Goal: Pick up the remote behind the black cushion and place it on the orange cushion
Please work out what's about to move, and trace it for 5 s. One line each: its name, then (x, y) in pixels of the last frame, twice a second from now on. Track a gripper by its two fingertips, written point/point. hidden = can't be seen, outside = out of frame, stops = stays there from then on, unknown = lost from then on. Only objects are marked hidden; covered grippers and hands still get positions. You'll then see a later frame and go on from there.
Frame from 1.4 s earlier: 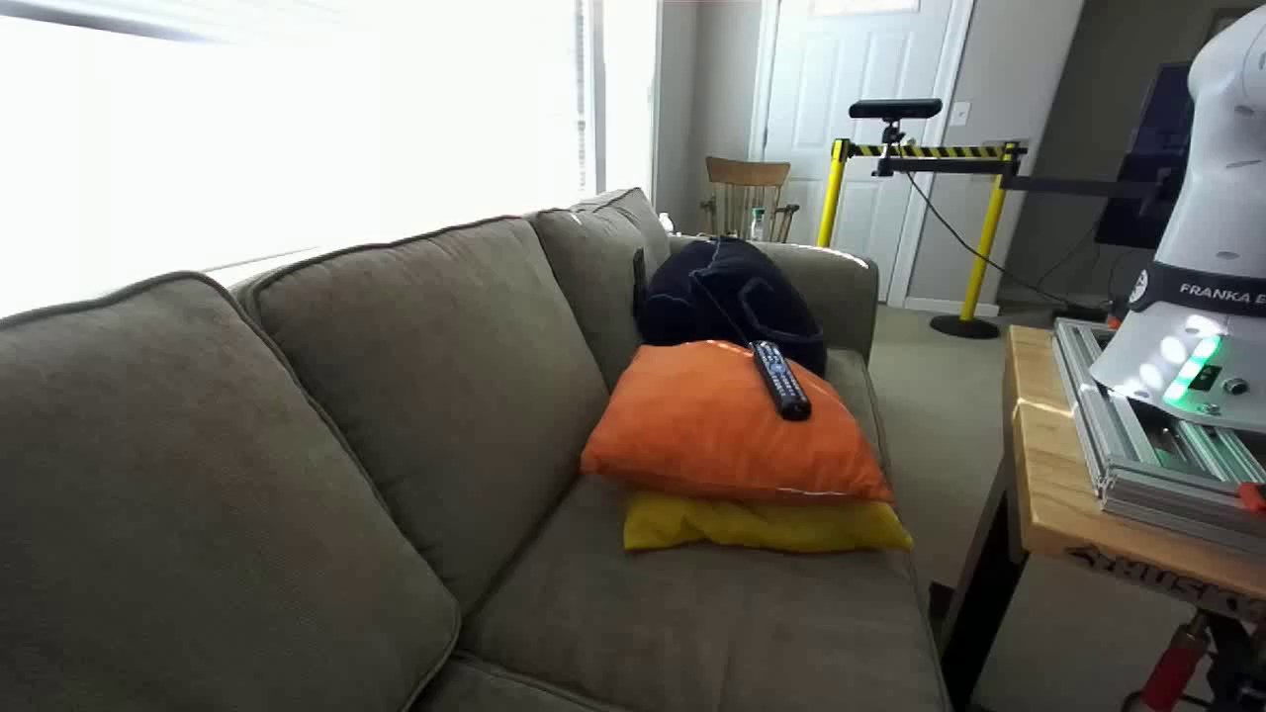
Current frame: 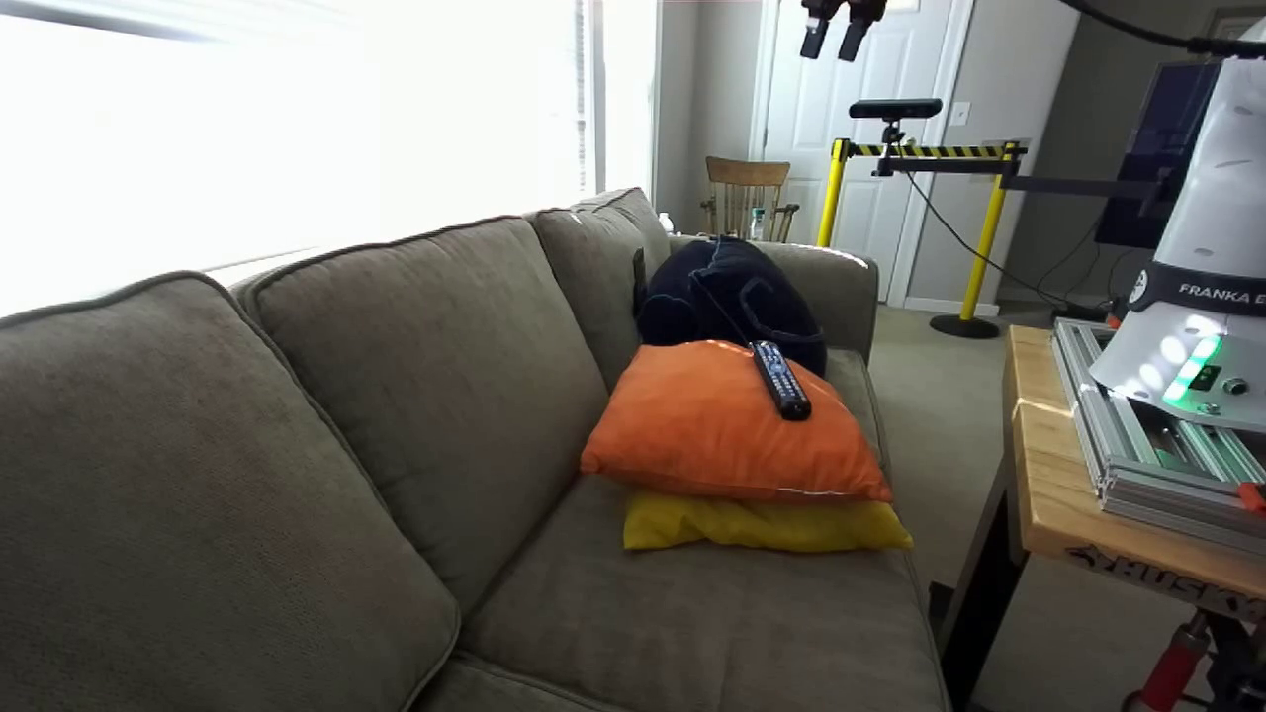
gripper: (842, 60)/(807, 58) (805, 87)/(769, 82) (802, 90)/(768, 85) (774, 116)/(755, 120) (742, 153)/(716, 160) (734, 183)/(700, 188) (734, 182)/(699, 187) (722, 204)/(686, 208) (694, 222)/(657, 222) (669, 240)/(633, 239) (653, 254)/(618, 253)

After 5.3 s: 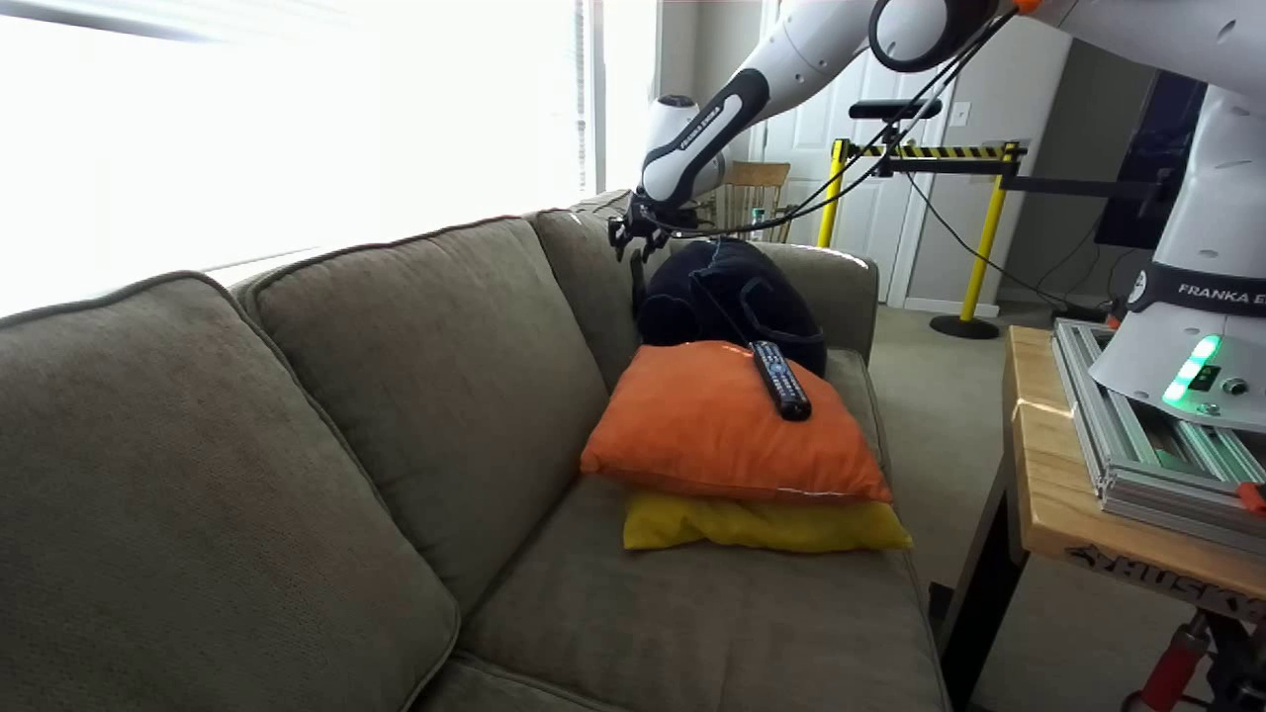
black and silver remote: (639, 293) (638, 285) (637, 278) (638, 267) (641, 249) (645, 231) (677, 253) (705, 284) (710, 307) stops
gripper: (644, 260)/(620, 259) (641, 257)/(633, 257) (644, 254)/(637, 254) (632, 224)/(625, 225) (618, 184)/(611, 187) (632, 191)/(626, 195) (661, 220)/(657, 226) (687, 245)/(685, 252) (696, 277)/(694, 284) (700, 292)/(699, 299) (703, 287)/(699, 311)

